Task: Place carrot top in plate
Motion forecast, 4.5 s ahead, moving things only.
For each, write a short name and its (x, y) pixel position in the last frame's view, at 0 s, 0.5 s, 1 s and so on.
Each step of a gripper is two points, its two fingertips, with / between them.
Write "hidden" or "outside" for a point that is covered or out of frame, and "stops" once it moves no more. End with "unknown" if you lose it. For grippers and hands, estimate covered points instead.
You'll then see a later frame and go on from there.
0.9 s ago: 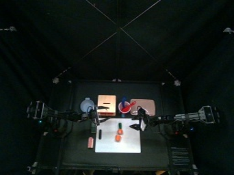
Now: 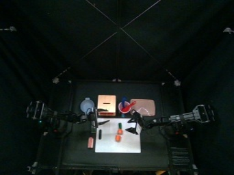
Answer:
carrot top with green stem: (120, 129) (120, 129) (120, 129) (120, 129) (120, 129) (120, 129) (122, 126) (140, 116) (149, 108) (150, 106)
robot's right gripper: (126, 131)/(128, 124) (126, 128)/(129, 124) (123, 128)/(129, 127) (117, 130)/(124, 131) (116, 131)/(123, 132) (116, 132)/(122, 132) (120, 129)/(126, 128) (137, 119)/(143, 119) (145, 108)/(151, 109) (147, 107)/(153, 107)

